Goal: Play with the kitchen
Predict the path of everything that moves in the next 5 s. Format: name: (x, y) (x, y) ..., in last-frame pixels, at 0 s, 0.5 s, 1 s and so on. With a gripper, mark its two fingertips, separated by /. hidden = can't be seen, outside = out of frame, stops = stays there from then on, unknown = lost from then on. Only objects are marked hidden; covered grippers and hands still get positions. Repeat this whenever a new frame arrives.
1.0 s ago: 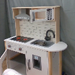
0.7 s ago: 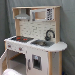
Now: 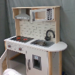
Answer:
white toy oven door with window: (3, 66) (3, 66) (3, 66) (3, 66) (3, 66) (3, 66) (3, 66) (3, 66) (3, 66) (4, 66) (5, 66)
gripper: outside outside outside outside outside outside outside outside outside outside (2, 58)/(2, 65)

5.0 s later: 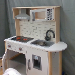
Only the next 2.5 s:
white toy oven door with window: (5, 66) (9, 66) (12, 66) (13, 65) (15, 65) (15, 65)
gripper: (2, 58)/(2, 65) (9, 58)/(10, 65) (14, 58)/(15, 65) (17, 57)/(18, 64) (18, 56)/(19, 63) (18, 55)/(19, 62)

